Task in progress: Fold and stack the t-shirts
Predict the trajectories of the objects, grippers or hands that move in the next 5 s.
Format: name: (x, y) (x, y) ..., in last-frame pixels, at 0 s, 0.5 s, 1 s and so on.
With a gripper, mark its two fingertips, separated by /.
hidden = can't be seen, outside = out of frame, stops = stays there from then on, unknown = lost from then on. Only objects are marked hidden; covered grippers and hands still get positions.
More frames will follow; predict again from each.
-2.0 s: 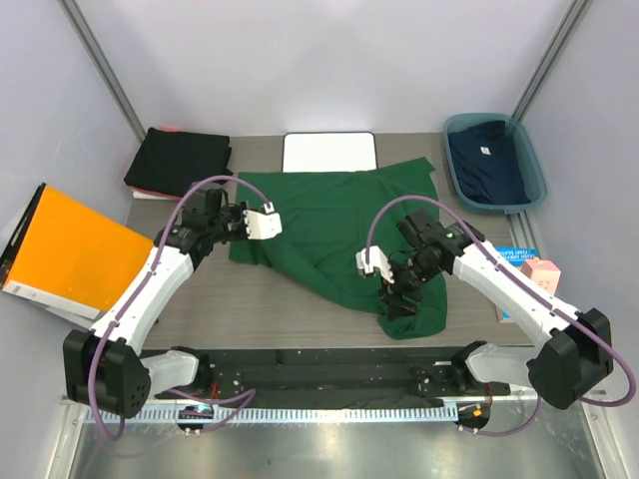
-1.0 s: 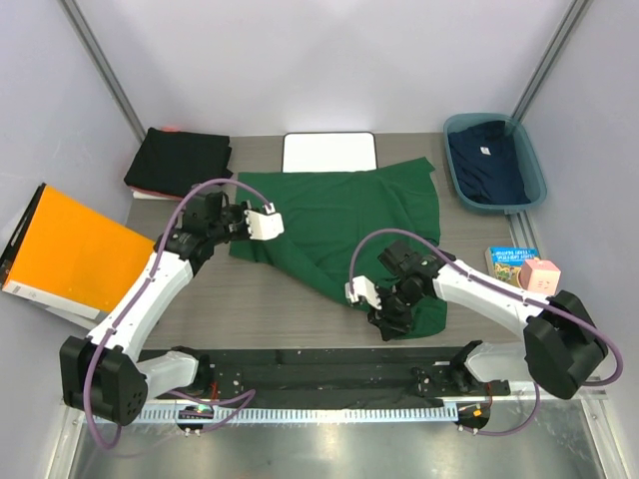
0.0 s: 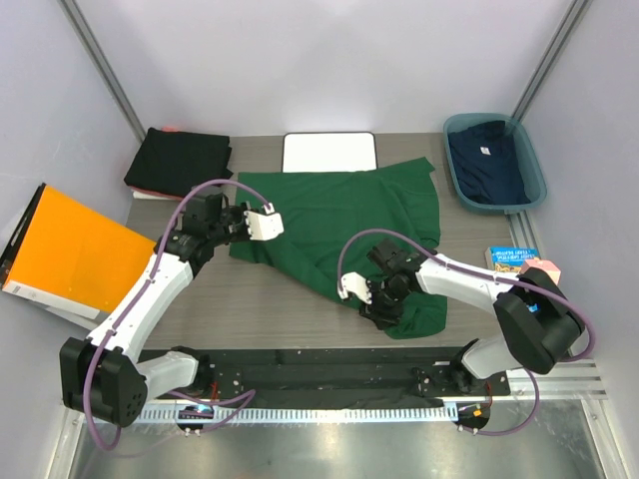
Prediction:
green t-shirt: (354, 236) (354, 235) (351, 229) (345, 208) (349, 184) (338, 226) (325, 250) (334, 125) (344, 127) (341, 236) (340, 238)
robot's left gripper: (248, 216)/(248, 216) (248, 215)/(248, 215) (249, 209)/(249, 209) (226, 144)/(226, 144) (194, 108)/(194, 108) (201, 196)/(201, 196) (230, 153)/(230, 153) (171, 5)/(171, 5) (200, 139)/(200, 139) (234, 277)/(234, 277) (232, 285)/(232, 285)
robot's right gripper: (379, 328)/(378, 316) (382, 324)/(382, 324) (360, 254)/(360, 254) (411, 139)/(411, 139) (450, 101)/(450, 101) (476, 174)/(476, 174) (424, 135)/(424, 135) outside (441, 149)/(441, 149) (428, 294)/(428, 294) (431, 288)/(431, 288)

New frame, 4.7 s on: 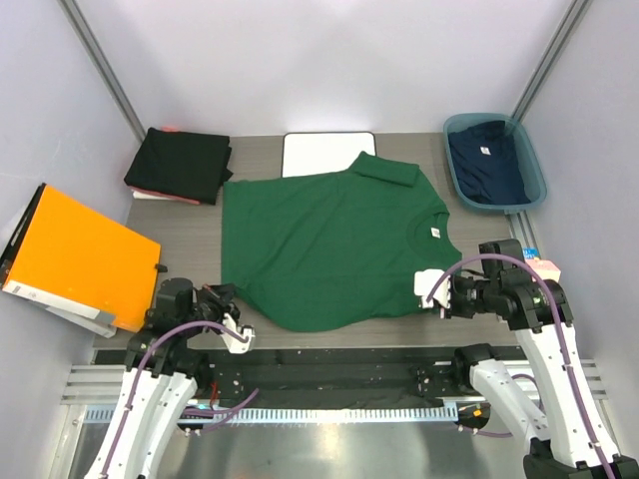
green t-shirt: (338, 242) (340, 236) (341, 232) (341, 230) stops
robot's left gripper: (233, 287)/(233, 288) (230, 278)/(230, 278) (220, 257)/(220, 257) (219, 257)/(219, 257) (221, 251)/(221, 251) (221, 240)/(221, 240) (215, 219)/(215, 250) (231, 265)/(220, 296) (231, 266)/(221, 294) (230, 267)/(222, 288) (225, 277)/(225, 277)
robot's right gripper: (429, 300)/(429, 300) (429, 274)/(429, 274) (424, 244)/(424, 244) (421, 221)/(421, 221) (418, 204)/(418, 204) (414, 187)/(414, 187) (412, 207)/(426, 174) (422, 280)/(423, 258) (417, 276)/(417, 257) (421, 289)/(421, 267) (423, 269)/(423, 263)

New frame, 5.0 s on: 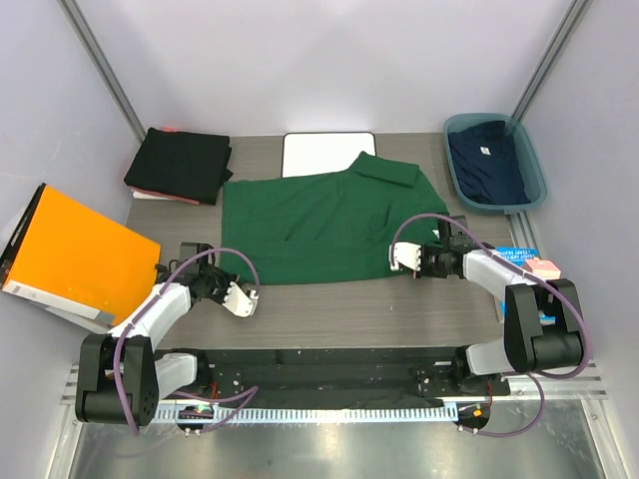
robot's left gripper: (225, 277)/(225, 277) (223, 278)/(223, 278) (227, 235)/(215, 267) (255, 230)/(242, 257) (256, 216)/(245, 244) (256, 226)/(245, 254) (257, 226)/(245, 254) (260, 227)/(247, 254) (261, 226)/(249, 254) (259, 227)/(248, 253) (252, 248)/(252, 248)
robot's right gripper: (423, 267)/(424, 264) (432, 272)/(432, 268) (427, 244)/(430, 226) (386, 206)/(390, 198) (376, 223)/(379, 214) (377, 224)/(378, 219) (375, 221)/(375, 221) (367, 213)/(367, 213) (362, 217)/(364, 207) (400, 195)/(400, 195) (428, 261)/(428, 261)

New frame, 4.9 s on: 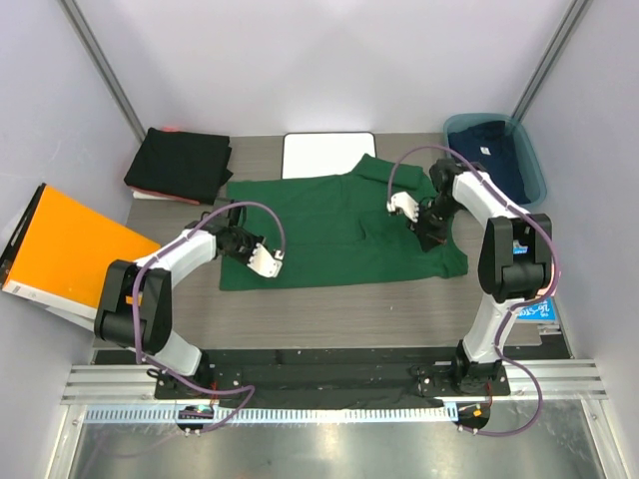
green t-shirt: (343, 228) (343, 228) (344, 228) (345, 228) (345, 228) (345, 228) (344, 235) (340, 254) (338, 263) stops
robot's left gripper: (252, 245)/(252, 245) (255, 251)/(255, 251) (258, 258)/(258, 258) (260, 252)/(257, 259) (262, 246)/(262, 246) (267, 272)/(267, 272) (266, 280)/(266, 280) (257, 311)/(257, 311) (268, 245)/(257, 277) (247, 186)/(245, 219) (247, 188)/(243, 220)
robot's right gripper: (424, 250)/(424, 250) (443, 272)/(443, 272) (457, 266)/(457, 266) (461, 268)/(462, 266) (425, 240)/(425, 240) (416, 249)/(416, 249) (414, 254)/(414, 254) (412, 285)/(412, 285) (397, 235)/(400, 216) (403, 200)/(416, 192) (417, 196)/(430, 192)

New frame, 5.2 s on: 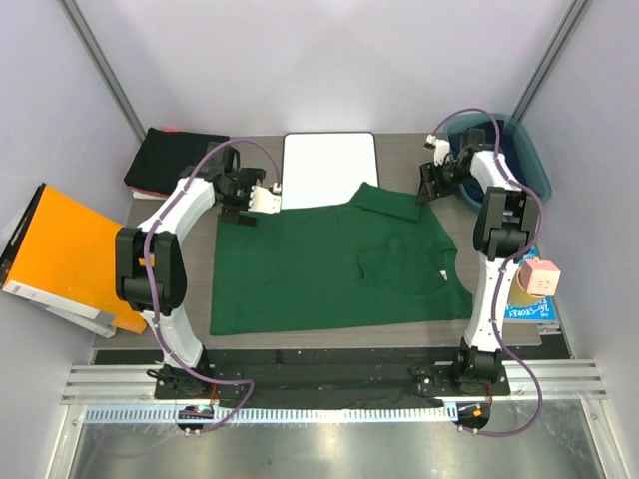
robot's left gripper: (249, 184)/(244, 216) (251, 186)/(244, 218) (254, 187)/(246, 218) (249, 182)/(247, 212) (231, 178)/(231, 205) (232, 205)/(227, 228) (228, 208)/(223, 227) (227, 208)/(223, 223) (227, 203)/(223, 220) (230, 195)/(225, 211) (229, 201)/(225, 216)
robot's right gripper: (417, 201)/(429, 198) (415, 201)/(425, 198) (407, 197)/(415, 194) (412, 198)/(412, 198) (417, 195)/(417, 195) (414, 194)/(414, 194) (406, 196)/(406, 196) (403, 196)/(403, 196) stops

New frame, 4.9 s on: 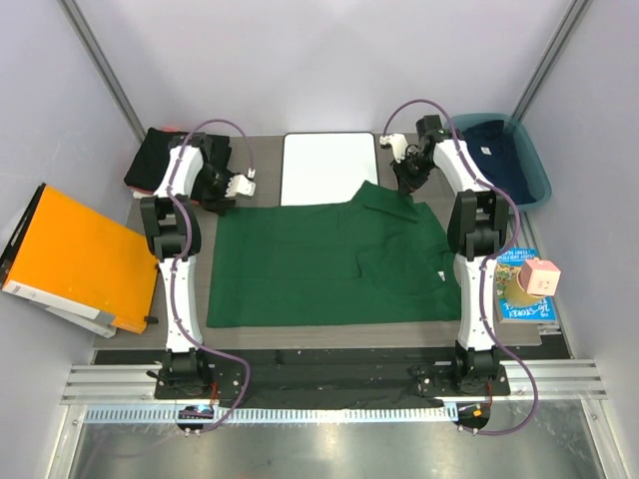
green t-shirt: (336, 260) (336, 259) (336, 258) (336, 263) (336, 270) (336, 278) stops
robot's left gripper: (229, 200)/(225, 215) (226, 214)/(226, 214) (227, 210)/(227, 210) (231, 191)/(231, 192) (218, 230)/(218, 230) (212, 248)/(212, 248) (210, 269)/(210, 269) (208, 264)/(201, 279) (226, 248)/(220, 263) (230, 254)/(224, 268) (230, 255)/(226, 268)
robot's right gripper: (400, 194)/(400, 194) (399, 194)/(399, 194) (399, 180)/(399, 180) (405, 164)/(405, 164) (415, 207)/(415, 207) (415, 256)/(415, 256) (419, 275)/(419, 275) (421, 299)/(417, 284) (400, 287)/(398, 272) (389, 277)/(387, 265) (383, 276)/(383, 276)

